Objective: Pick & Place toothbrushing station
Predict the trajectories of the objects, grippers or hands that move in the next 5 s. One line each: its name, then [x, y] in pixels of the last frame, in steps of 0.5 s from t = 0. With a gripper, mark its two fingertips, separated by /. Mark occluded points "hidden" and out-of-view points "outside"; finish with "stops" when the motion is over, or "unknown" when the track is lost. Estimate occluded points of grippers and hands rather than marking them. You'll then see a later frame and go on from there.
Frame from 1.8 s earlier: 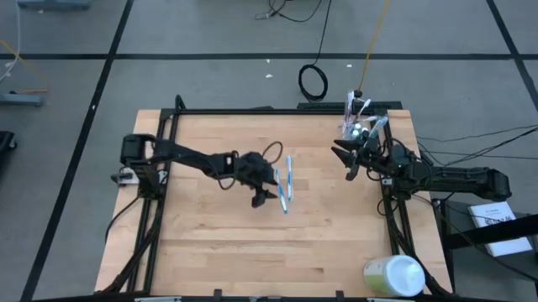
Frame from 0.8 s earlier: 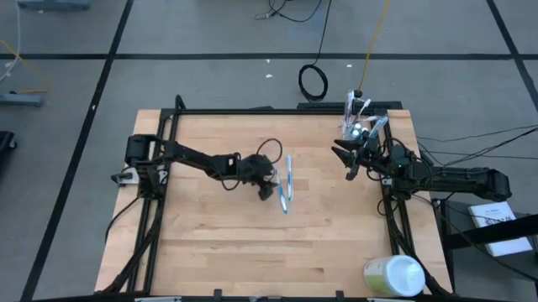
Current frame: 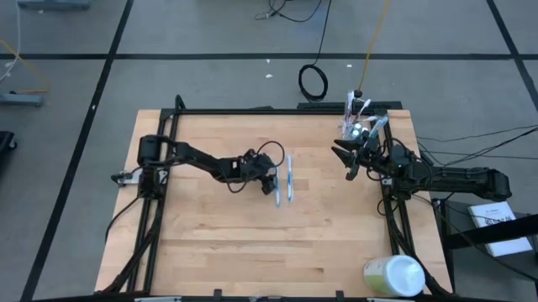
wrapped blue and white toothbrush: [277, 185] [274, 185] [273, 185] [273, 184] [273, 183] [261, 172] [267, 160] [278, 159] [283, 159] stops
robot's left gripper: [268, 165]/[274, 176] [266, 160]/[273, 169] [270, 162]/[278, 170] [267, 161]/[275, 169] [268, 163]/[276, 172] [272, 167]/[274, 168] [280, 154]/[280, 154] [292, 152]/[292, 152] stops
robot's right gripper: [332, 146]/[335, 140] [332, 146]/[334, 140] [332, 146]/[335, 140] [332, 145]/[335, 140] [332, 145]/[335, 140] [332, 146]/[334, 140] [332, 146]/[334, 140] [327, 147]/[330, 142] [312, 153]/[314, 147] [289, 166]/[290, 154] [280, 166]/[281, 157]

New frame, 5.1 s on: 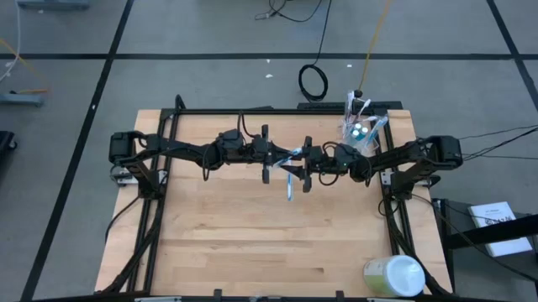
wrapped blue and white toothbrush: [286, 159] [288, 159] [314, 150] [340, 140] [362, 133] [370, 133] stops
robot's left gripper: [293, 153]/[293, 153] [293, 154]/[293, 154] [294, 155]/[294, 162] [294, 153]/[294, 167] stops
robot's right gripper: [280, 165]/[281, 157] [281, 162]/[281, 159] [281, 160]/[282, 159] [311, 147]/[311, 146] [349, 139]/[351, 138] [367, 130]/[368, 130] [378, 133]/[380, 132] [375, 136]/[376, 136] [369, 139]/[371, 139] [369, 137]/[378, 136] [372, 120]/[381, 119]

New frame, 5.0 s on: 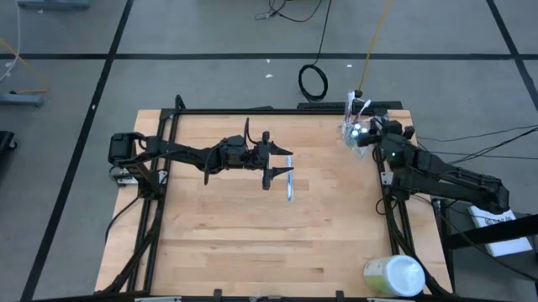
wrapped blue and white toothbrush: [289, 178] [289, 178] [289, 178] [289, 178] [289, 178] [290, 178] [291, 180] [296, 179] [300, 172] [302, 161] [295, 146]
robot's left gripper: [293, 154]/[294, 168] [293, 154]/[293, 168] [292, 156]/[292, 170] [292, 173]/[295, 183] [293, 186]/[296, 197] [288, 189]/[292, 199] [285, 182]/[292, 191] [283, 184]/[288, 194] [284, 186]/[284, 187] [287, 167]/[287, 167] [283, 154]/[284, 155]
robot's right gripper: [372, 120]/[381, 119] [362, 114]/[370, 111] [330, 148]/[330, 140] [334, 156]/[333, 146] [333, 157]/[332, 147] [333, 157]/[332, 147] [333, 157]/[332, 147] [333, 157]/[332, 147] [333, 157]/[332, 147] [331, 152]/[332, 143] [331, 145]/[333, 137]

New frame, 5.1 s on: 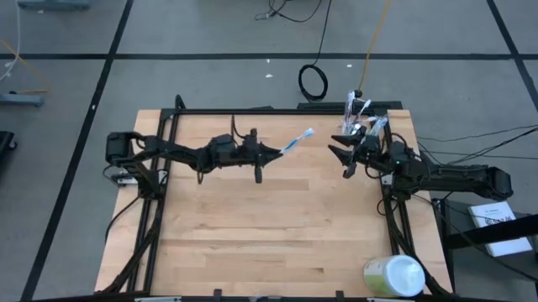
wrapped blue and white toothbrush: [293, 143] [304, 153] [313, 154] [311, 150] [313, 159] [313, 159] [313, 159] [313, 160] [334, 141] [358, 133] [370, 134]
robot's left gripper: [283, 153]/[283, 154] [293, 159]/[293, 160] [304, 161]/[304, 162] [302, 158]/[302, 159] [304, 166]/[304, 167] [303, 165]/[303, 166] [303, 165]/[303, 167] [303, 160]/[303, 167] [287, 155]/[288, 167] stops
robot's right gripper: [330, 144]/[332, 136] [322, 145]/[323, 137] [320, 147]/[321, 139] [320, 154]/[320, 145] [320, 152]/[320, 143] [316, 152]/[316, 144] [319, 149]/[319, 148] [319, 148]/[319, 148] [335, 131]/[336, 130] [366, 118]/[366, 117] [378, 125]/[379, 124]

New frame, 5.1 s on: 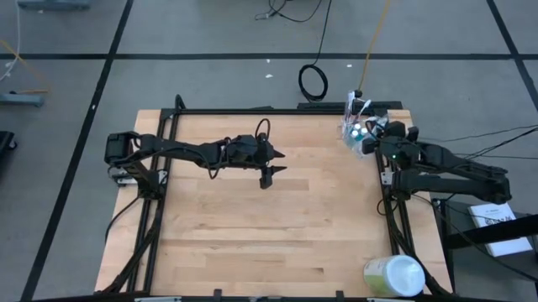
robot's left gripper: [285, 156]/[286, 167] [285, 157]/[286, 167] [285, 157]/[286, 167] [285, 157]/[286, 167] [285, 157]/[286, 167] [285, 157]/[286, 167] [284, 157]/[286, 168] [262, 148]/[262, 160] [210, 144]/[213, 156] [202, 149]/[205, 160] [207, 152]/[210, 162]
robot's right gripper: [378, 125]/[379, 125] [380, 118]/[381, 118] [381, 126]/[382, 126] [375, 134]/[376, 134] [373, 133]/[378, 133] [371, 125]/[381, 123] [385, 106]/[397, 106] [385, 107]/[397, 106] [369, 129]/[378, 123] [377, 126]/[386, 119] [373, 132]/[381, 126]

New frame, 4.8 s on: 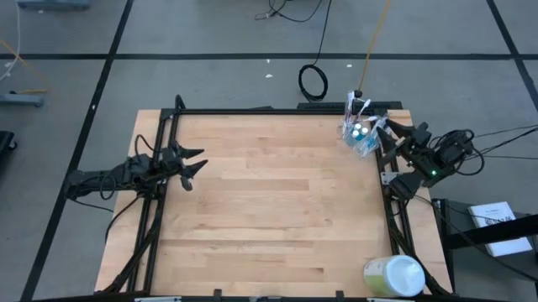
robot's left gripper: [205, 151]/[208, 161] [210, 162]/[211, 173] [210, 159]/[211, 170] [209, 159]/[211, 170] [209, 159]/[211, 170] [209, 159]/[211, 170] [209, 159]/[211, 170] [205, 148]/[208, 158] stops
robot's right gripper: [379, 126]/[387, 119] [364, 143]/[371, 135] [356, 165]/[359, 155] [351, 169]/[353, 158] [350, 165]/[352, 154] [344, 169]/[347, 159] [338, 179]/[340, 169] stops

